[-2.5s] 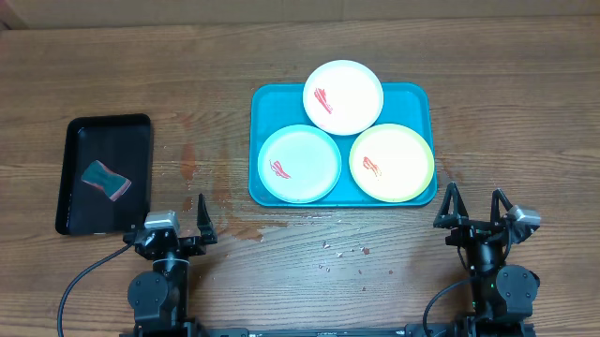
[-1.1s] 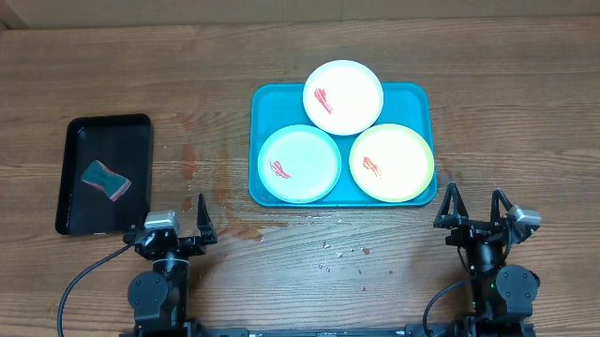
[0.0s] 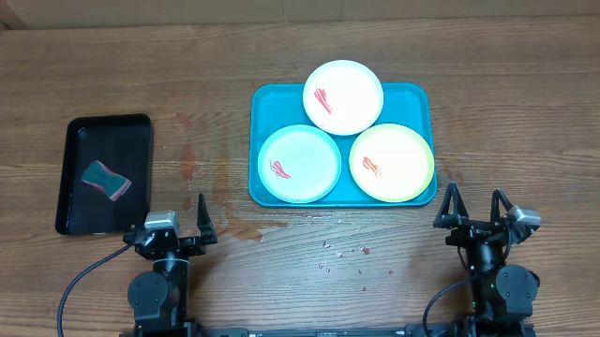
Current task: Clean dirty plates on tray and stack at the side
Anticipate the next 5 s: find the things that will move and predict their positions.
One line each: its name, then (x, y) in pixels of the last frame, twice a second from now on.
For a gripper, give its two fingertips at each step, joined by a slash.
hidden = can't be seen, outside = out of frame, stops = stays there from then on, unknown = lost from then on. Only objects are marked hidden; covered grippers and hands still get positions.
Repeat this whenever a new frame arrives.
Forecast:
robot's left gripper: (149, 202)/(199, 196) (149, 202)/(199, 196) (149, 202)/(199, 196) (149, 202)/(199, 196) (149, 202)/(199, 196) (149, 202)/(199, 196) (149, 202)/(199, 196) (149, 202)/(199, 196) (149, 202)/(199, 196) (149, 202)/(199, 196) (185, 184)/(230, 212)

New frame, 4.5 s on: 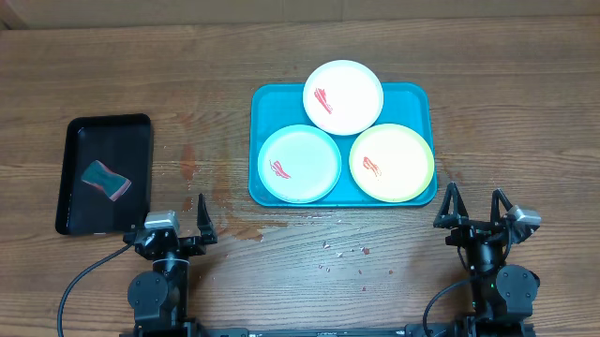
robot's left gripper: (149, 202)/(199, 196) (185, 184)/(230, 212) (148, 181)/(202, 177) (95, 166)/(139, 136) (102, 193)/(136, 161) (97, 203)/(125, 168) (108, 198)/(128, 175) (118, 190)/(119, 189) (95, 199)/(124, 167) (97, 192)/(117, 169) (93, 180)/(106, 167)

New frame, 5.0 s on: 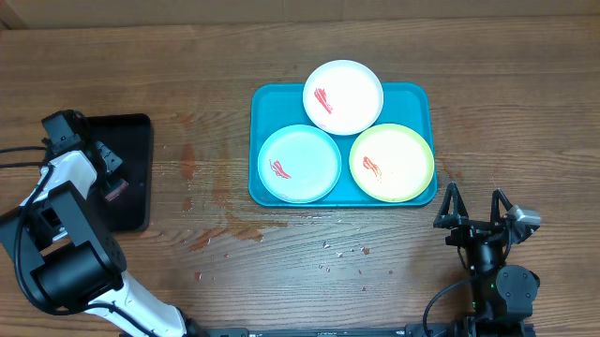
green and pink sponge: (107, 181) (107, 183) (107, 183) (108, 184) (109, 186) (112, 189) (113, 189) stops
robot's left gripper: (93, 180)/(106, 167) (89, 196)/(118, 168) (87, 196)/(118, 166) (95, 184)/(108, 172) (115, 190)/(117, 188) (121, 199)/(124, 196) (94, 201)/(124, 170) (93, 199)/(120, 172) (119, 194)/(120, 193) (120, 201)/(125, 196) (102, 208)/(132, 178)

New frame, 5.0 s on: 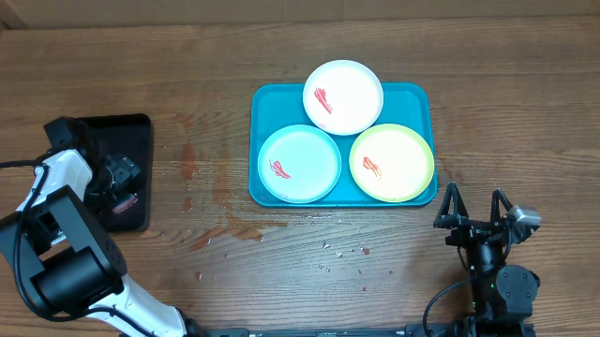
green and pink sponge: (115, 193) (108, 190) (92, 169) (98, 178) (110, 195) (118, 115) (286, 154) (289, 157) (292, 160) stops
robot's left gripper: (102, 208)/(132, 178) (114, 199)/(114, 198) (63, 145)/(63, 145) (90, 168)/(90, 168) (109, 194)/(109, 194) (123, 113)/(123, 113) (291, 146)/(291, 146) (301, 153)/(310, 152) (285, 140)/(300, 137) (256, 133)/(285, 123) (249, 147)/(280, 136)
robot's right gripper: (452, 184)/(495, 191) (452, 184)/(495, 191) (452, 184)/(495, 191) (452, 184)/(495, 191) (452, 184)/(495, 191) (452, 184)/(495, 191) (452, 184)/(495, 191) (450, 184)/(493, 190) (438, 189)/(476, 175) (433, 121)/(479, 122) (329, 135)/(369, 137)

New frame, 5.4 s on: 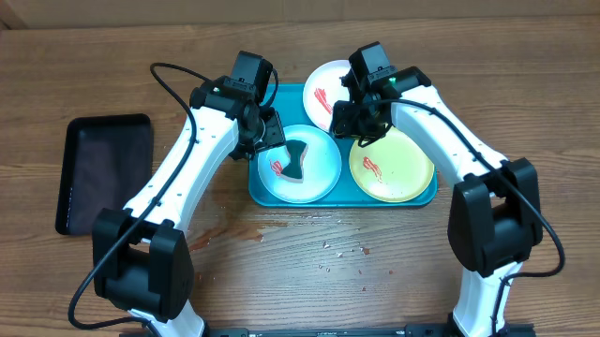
green and pink sponge: (293, 161) (293, 161) (293, 162) (292, 164) (294, 166) (296, 172) (272, 160) (284, 164) (292, 165) (268, 162) (271, 143)
robot's left gripper: (251, 148)/(277, 139) (253, 147)/(276, 139) (262, 142)/(280, 136) (282, 157)/(299, 152) (299, 160)/(299, 160) (300, 169)/(300, 169) (262, 159)/(262, 159) (294, 143)/(294, 143) (289, 159)/(290, 159) (256, 158)/(256, 158) (274, 135)/(274, 135)
robot's right gripper: (333, 133)/(349, 134) (334, 140)/(350, 140) (336, 145)/(346, 145) (335, 150)/(343, 149) (334, 149)/(341, 148) (333, 148)/(340, 148) (331, 149)/(335, 149) stops

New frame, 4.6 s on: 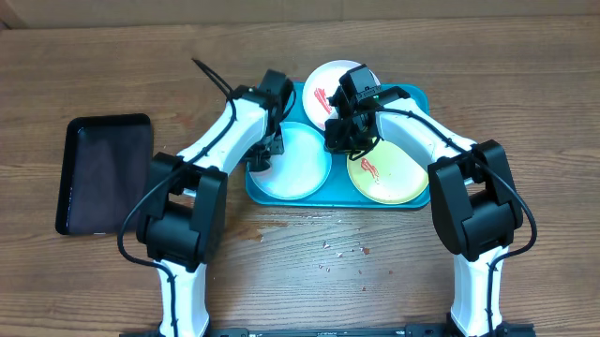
green and pink sponge: (262, 161) (274, 150) (266, 166) (208, 155) (150, 145) (131, 150) stops
light blue plate: (290, 161) (291, 158) (292, 159) (288, 153) (285, 147) (298, 102) (317, 93) (331, 111) (424, 93) (490, 89) (482, 112)
robot's left gripper: (252, 154)/(252, 153) (282, 146)/(282, 146) (258, 161)/(258, 161) (237, 119)/(237, 119) (143, 135)/(143, 135) (125, 142)/(125, 141) stops
robot's right gripper: (329, 149)/(334, 149) (330, 148)/(335, 148) (330, 148)/(335, 148) (334, 150)/(335, 150) (326, 132)/(326, 132) (333, 100)/(333, 100) (336, 84)/(336, 84) (375, 100)/(375, 100) (518, 103)/(518, 103) (530, 109)/(530, 109) (502, 118)/(528, 137)

